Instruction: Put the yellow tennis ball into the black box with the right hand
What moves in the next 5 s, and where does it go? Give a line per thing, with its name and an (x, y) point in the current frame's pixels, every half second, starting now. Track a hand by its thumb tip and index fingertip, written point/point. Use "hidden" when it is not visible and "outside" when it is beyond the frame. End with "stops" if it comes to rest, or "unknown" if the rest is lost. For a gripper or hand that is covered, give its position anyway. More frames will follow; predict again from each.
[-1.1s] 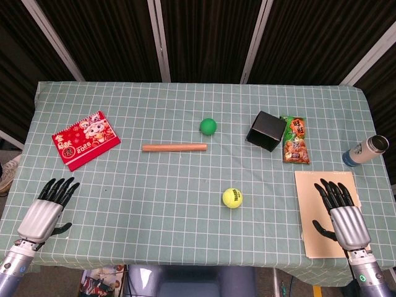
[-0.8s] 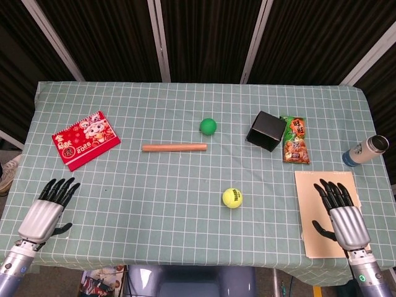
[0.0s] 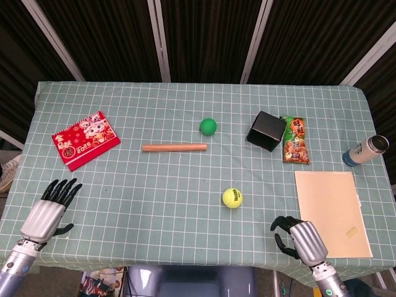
yellow tennis ball: (232, 198) (232, 198) (232, 198) (232, 198) (233, 194) (239, 186) (244, 181) (253, 176) (260, 171) (263, 168) (266, 163)
left robot hand: (73, 225)/(82, 184) (75, 224)/(84, 184) (75, 218)/(81, 179) (74, 217)/(80, 178) (72, 215)/(78, 176) (73, 215)/(79, 176) (74, 215)/(80, 176) (74, 216)/(81, 176) (75, 217)/(82, 177) stops
right robot hand: (276, 235)/(272, 230) (251, 238)/(246, 236) (233, 236)/(228, 235) (218, 228)/(213, 227) (215, 215)/(210, 215) (220, 204)/(213, 196) (226, 199)/(218, 191) (239, 195)/(231, 187) (253, 191)/(245, 183) (261, 185)/(254, 176) (261, 182)/(254, 174)

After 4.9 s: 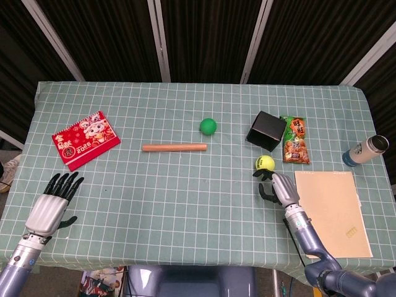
yellow tennis ball: (265, 165) (270, 158) (275, 153) (278, 150) (277, 150) (272, 147) (272, 147) (268, 138) (263, 129) (264, 131) (265, 132)
left robot hand: (77, 217)/(84, 178) (78, 217)/(85, 178) (80, 217)/(87, 178) (81, 217)/(89, 178) stops
right robot hand: (260, 183)/(253, 175) (265, 177)/(257, 169) (271, 171)/(263, 164) (277, 168)/(270, 161) (286, 169)/(278, 161) (277, 169)/(269, 161) (270, 163)/(262, 153) (266, 162)/(258, 148) (262, 163)/(253, 141) (265, 167)/(256, 145) (284, 184)/(279, 157)

